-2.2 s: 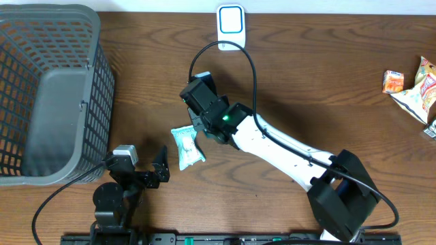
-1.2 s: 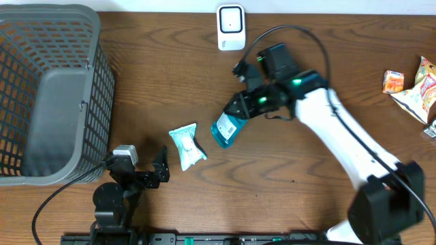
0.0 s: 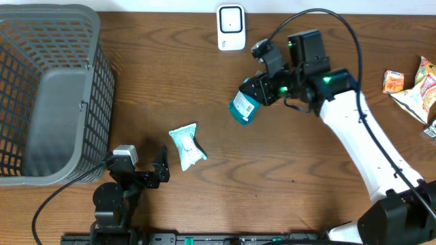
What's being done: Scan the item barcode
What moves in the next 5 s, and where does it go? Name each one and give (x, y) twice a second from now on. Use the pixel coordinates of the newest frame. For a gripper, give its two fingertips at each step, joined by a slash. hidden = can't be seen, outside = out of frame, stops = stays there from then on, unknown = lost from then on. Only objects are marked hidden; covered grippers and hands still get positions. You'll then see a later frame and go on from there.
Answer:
teal mouthwash bottle: (249, 101) hidden hidden (264, 26) (289, 34) (294, 35) stops
robot's right gripper: (242, 86)/(249, 82) (246, 57)/(255, 53) (239, 20)/(247, 15) (229, 2)/(230, 2) (241, 6)/(248, 2) (275, 35)/(298, 27) (279, 27)/(304, 22) (281, 35)/(306, 32) (288, 57)/(308, 55) (285, 61)/(314, 61) (284, 41)/(311, 40)

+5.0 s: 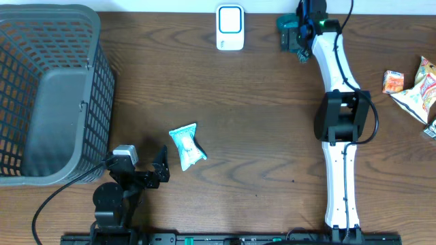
teal mouthwash bottle: (293, 36) (294, 51) (297, 73) (295, 75) (295, 75) (293, 76) (273, 71) (248, 64) (236, 70) (230, 85) (223, 100)
robot's right gripper: (284, 41)/(311, 40) (287, 45)/(302, 43) (284, 84)/(310, 84) (281, 88)/(309, 89) (288, 88)/(303, 88) (289, 92)/(305, 92) (264, 82)/(280, 80) (249, 69)/(264, 65) (224, 99)/(236, 90) (223, 127)/(240, 106) (214, 110)/(231, 92)

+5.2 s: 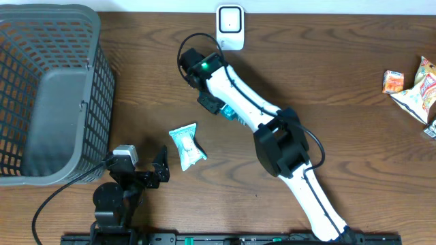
teal mouthwash bottle: (221, 106) (224, 106) (228, 111) (225, 117) (222, 122) (232, 113) (242, 105) hidden hidden hidden (379, 115)
robot's right gripper: (217, 107)/(227, 97) (218, 110)/(229, 99) (220, 120)/(234, 106) (221, 131)/(230, 124) (220, 127)/(224, 124) (228, 112)/(234, 109) (250, 100)/(255, 99) (290, 91)/(296, 90) (379, 96)/(386, 95) (366, 90)/(399, 101) (262, 63)/(293, 68)

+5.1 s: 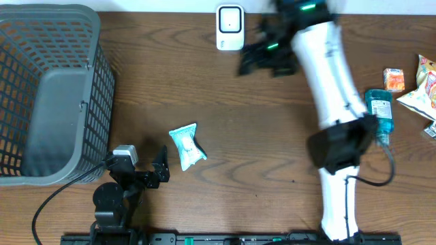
light teal wipes pack: (187, 146) (187, 146) (194, 149) (206, 146) (204, 128) (202, 122) (215, 113) (238, 101) (240, 110) (244, 120) (248, 132)
robot's right gripper: (236, 75)/(267, 75) (185, 136)/(204, 127) (188, 152)/(195, 149) (216, 157)/(216, 157) (200, 132)/(200, 132) (198, 124)/(198, 124) (192, 107)/(192, 107) (231, 99)/(231, 99) (234, 108)/(234, 108) (237, 124)/(237, 124) (243, 141)/(243, 141)

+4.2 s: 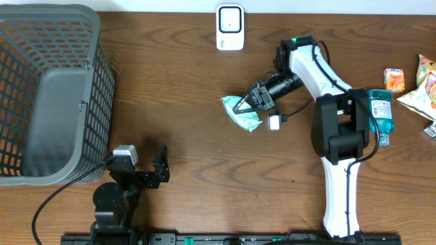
light teal wipes pack: (241, 113) (245, 125) (249, 137) (251, 127) (249, 108) (223, 49) (226, 28) (228, 39) (293, 61) (371, 68) (378, 75)
robot's right gripper: (235, 110)/(235, 110) (239, 131)/(239, 131) (243, 138)/(243, 138) (241, 120)/(241, 120) (249, 105)/(249, 105) (217, 54)/(217, 54) (220, 27)/(220, 27) (219, 38)/(219, 38) (308, 61)/(308, 61) (383, 64)/(384, 64) (377, 64)/(409, 77)

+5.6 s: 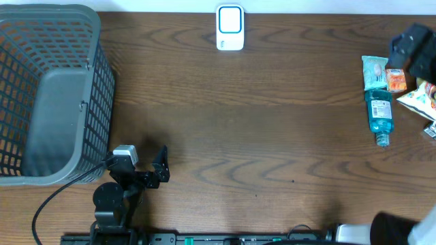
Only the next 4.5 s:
robot's left gripper: (134, 146)/(165, 147) (134, 146)/(165, 147) (134, 146)/(165, 147) (134, 146)/(165, 147) (134, 146)/(165, 147) (134, 146)/(165, 147) (134, 146)/(165, 147) (119, 145)/(152, 142) (115, 144)/(149, 141) (115, 144)/(149, 141)
robot's right gripper: (394, 41)/outside (417, 102)/outside (419, 125)/outside (348, 132)/(398, 128) (328, 131)/(369, 129) (319, 138)/(355, 138) stops

